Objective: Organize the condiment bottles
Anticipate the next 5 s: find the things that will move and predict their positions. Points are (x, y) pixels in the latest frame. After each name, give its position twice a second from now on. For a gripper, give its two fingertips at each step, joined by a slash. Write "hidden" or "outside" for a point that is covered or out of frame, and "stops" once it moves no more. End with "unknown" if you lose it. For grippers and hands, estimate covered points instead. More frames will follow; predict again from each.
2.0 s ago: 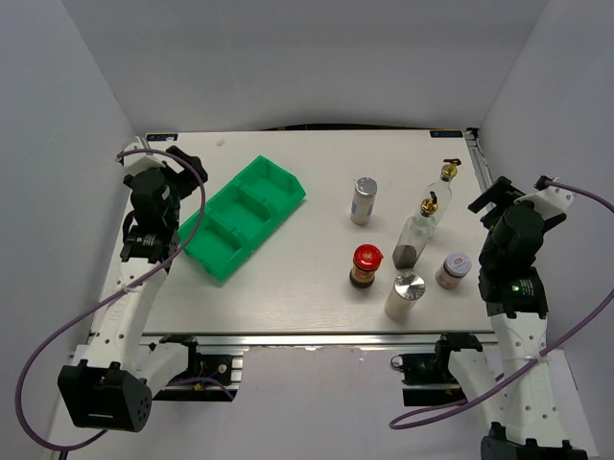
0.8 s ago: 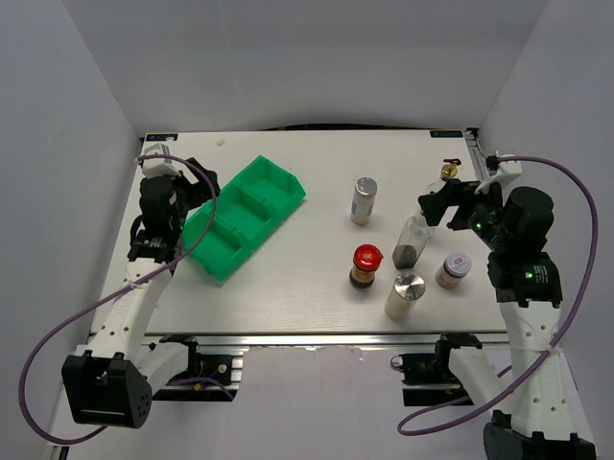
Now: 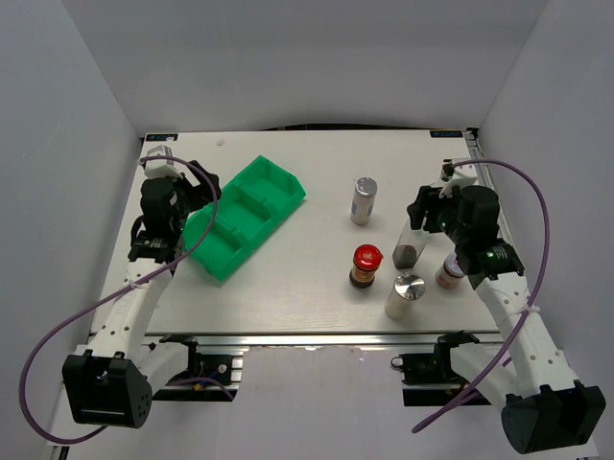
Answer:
glass bottle with dark contents: (413, 238) (413, 239) (415, 202) (359, 163) (282, 147) (263, 153) (264, 163) stops
robot's right gripper: (408, 206)/(431, 204) (414, 204)/(427, 203) (411, 154)/(425, 150) (335, 98)/(348, 91) (257, 103)/(267, 97) (236, 110)/(246, 103) (229, 120)/(237, 111) (227, 134)/(234, 125) (234, 131)/(242, 122) (233, 134)/(254, 113) (237, 111)/(262, 89)

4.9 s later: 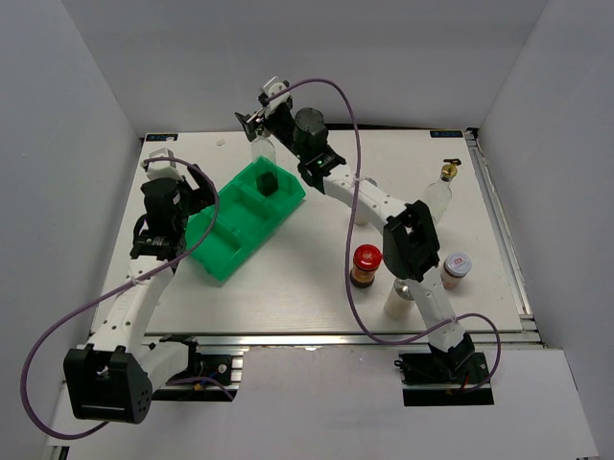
clear glass bottle with gold spout: (434, 205) (434, 205) (434, 205) (434, 205) (434, 205) (432, 205) (431, 187) (430, 139) (355, 137) (316, 159) (291, 166)
robot's right gripper: (237, 112)/(261, 90) (277, 78)/(311, 60) (429, 123)/(469, 126) (435, 169)/(471, 172) (429, 176)/(459, 179) (435, 170)/(454, 172) (440, 168)/(455, 169) (439, 91)/(455, 91) (348, 90)/(361, 85) (300, 119)/(312, 113) (275, 126)/(286, 119)

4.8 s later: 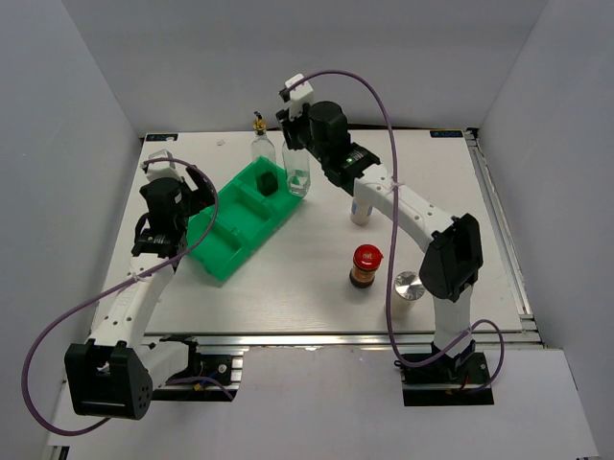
clear glass bottle with gold spout: (296, 165) (282, 169) (278, 172) stops
red-lidded sauce jar: (366, 265) (366, 265) (366, 265) (366, 265) (366, 265) (366, 265) (366, 265) (366, 265) (366, 265) (364, 265) (336, 247)
robot's left gripper: (177, 196)/(207, 185) (177, 196)/(207, 185) (177, 196)/(207, 185) (177, 196)/(207, 185) (177, 196)/(207, 184) (175, 197)/(204, 185) (204, 202)/(234, 193) (305, 217)/(335, 225) (355, 244)/(381, 260) (358, 252)/(379, 267) (334, 242)/(358, 254)
robot's right gripper: (282, 124)/(294, 117) (267, 130)/(278, 123) (263, 131)/(275, 124) (257, 144)/(280, 133) (264, 141)/(293, 129) (264, 125)/(295, 107) (400, 163)/(435, 163) (418, 212)/(449, 221) (432, 215)/(462, 228) stops

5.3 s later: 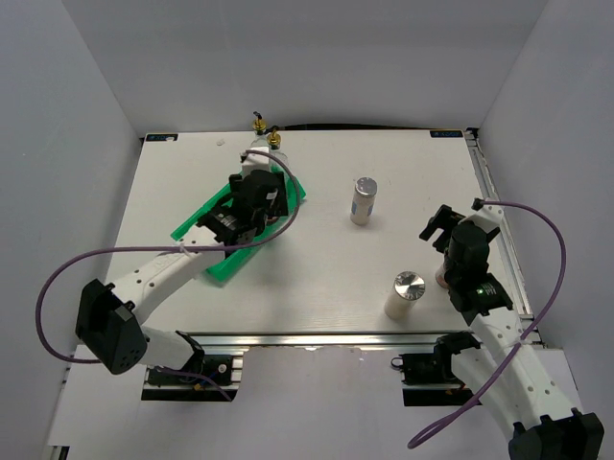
red-lidded sauce jar: (268, 205) (242, 203) (235, 205) (231, 204) stops
small white-lidded jar: (453, 270) (453, 270) (453, 270) (453, 270) (453, 270) (453, 270) (452, 270) (445, 266) (414, 245) (335, 220) (266, 219)
robot's left gripper: (255, 198)/(282, 197) (220, 191)/(246, 185) (223, 196)/(247, 191) (217, 194)/(241, 188) (211, 187)/(240, 179) (199, 176)/(231, 166) (174, 196)/(205, 180) (170, 202)/(201, 185) stops
robot's right gripper: (433, 218)/(463, 231) (432, 219)/(462, 231) (432, 219)/(463, 231) (431, 220)/(462, 230) (444, 234)/(475, 250) (452, 246)/(480, 265) (447, 252)/(469, 266) (446, 250)/(467, 263) (415, 226)/(438, 231) (312, 223)/(331, 209) (244, 215)/(260, 199)

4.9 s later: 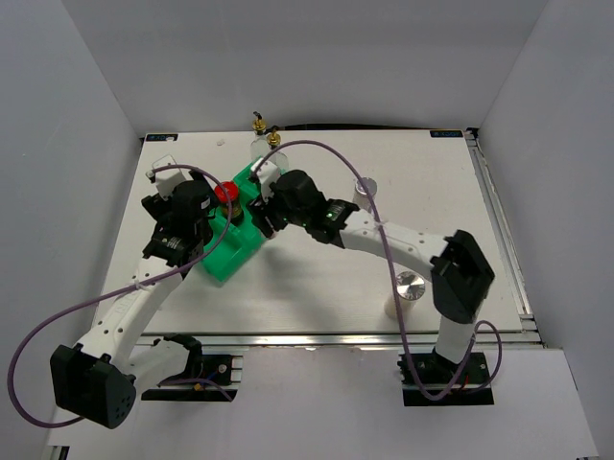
small white-lidded jar: (270, 221) (254, 213) (249, 215) (250, 216) (250, 214) (250, 214) (250, 214) (250, 214) (250, 214) (250, 214) hidden
shaker with blue label: (364, 201) (364, 201) (364, 201) (364, 201) (364, 201) (364, 201) (364, 201) (364, 201) (364, 201) (353, 200) (269, 216)
robot's left gripper: (168, 206)/(199, 188) (168, 206)/(198, 189) (168, 206)/(199, 188) (172, 205)/(202, 188) (175, 204)/(205, 188) (198, 196)/(230, 186) (305, 206)/(333, 217) (349, 190)/(375, 205) (354, 187)/(378, 201) (351, 191)/(370, 201) (258, 197)/(284, 196)
robot's right gripper: (253, 220)/(269, 203) (238, 212)/(254, 197) (232, 207)/(248, 193) (232, 210)/(251, 194) (231, 195)/(255, 177) (309, 210)/(339, 197) (406, 214)/(437, 224) (423, 221)/(454, 234) (426, 221)/(456, 235) stops

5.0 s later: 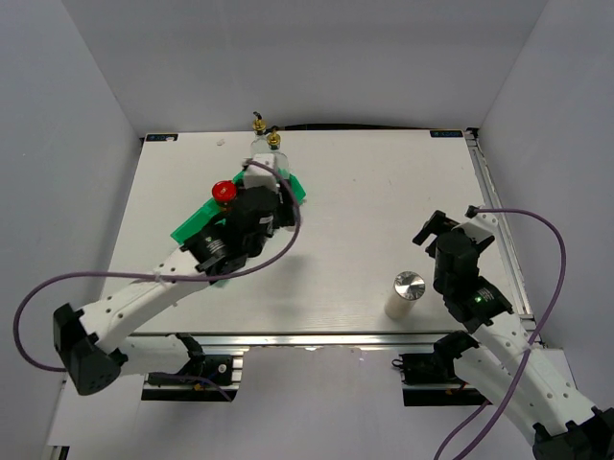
shaker with blue label: (269, 216) hidden (200, 217) (200, 221) (203, 226) stops
beige shaker with shiny steel lid: (404, 296) (404, 296) (404, 296) (404, 296) (404, 296) (404, 296) (404, 296) (404, 296) (404, 297) (389, 293) (310, 268)
robot's left gripper: (265, 197)/(291, 198) (170, 208)/(191, 194) (175, 216)/(196, 204) (178, 217)/(198, 205) (183, 220)/(203, 210) (176, 219)/(203, 203) (167, 204)/(196, 186) (163, 210)/(193, 192) stops
robot's right gripper: (428, 222)/(459, 236) (426, 220)/(457, 233) (426, 221)/(457, 234) (426, 221)/(457, 234) (423, 221)/(455, 234) (419, 223)/(450, 234) (398, 237)/(429, 244) (391, 269)/(424, 271) (394, 286)/(424, 285) (386, 285)/(414, 283) (300, 264)/(320, 246)

